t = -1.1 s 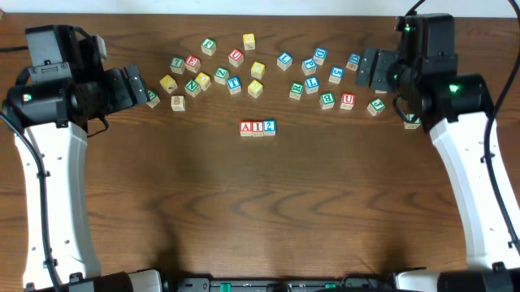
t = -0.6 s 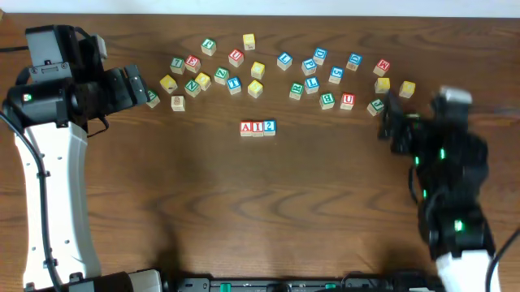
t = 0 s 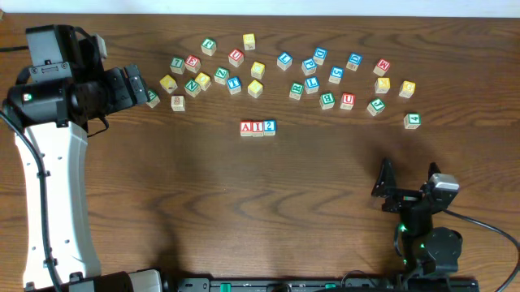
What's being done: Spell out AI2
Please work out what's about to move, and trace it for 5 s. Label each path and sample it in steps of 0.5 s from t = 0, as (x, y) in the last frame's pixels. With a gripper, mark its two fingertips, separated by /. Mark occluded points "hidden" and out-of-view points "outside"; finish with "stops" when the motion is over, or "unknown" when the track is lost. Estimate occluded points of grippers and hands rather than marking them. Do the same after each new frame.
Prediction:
robot's left gripper: (101, 97)/(144, 85) (100, 97)/(144, 85) (100, 98)/(144, 85) (98, 98)/(142, 85) (84, 112)/(133, 99) (91, 143)/(141, 133) (106, 156)/(153, 150) (111, 163)/(159, 163) (116, 167)/(162, 168) stops

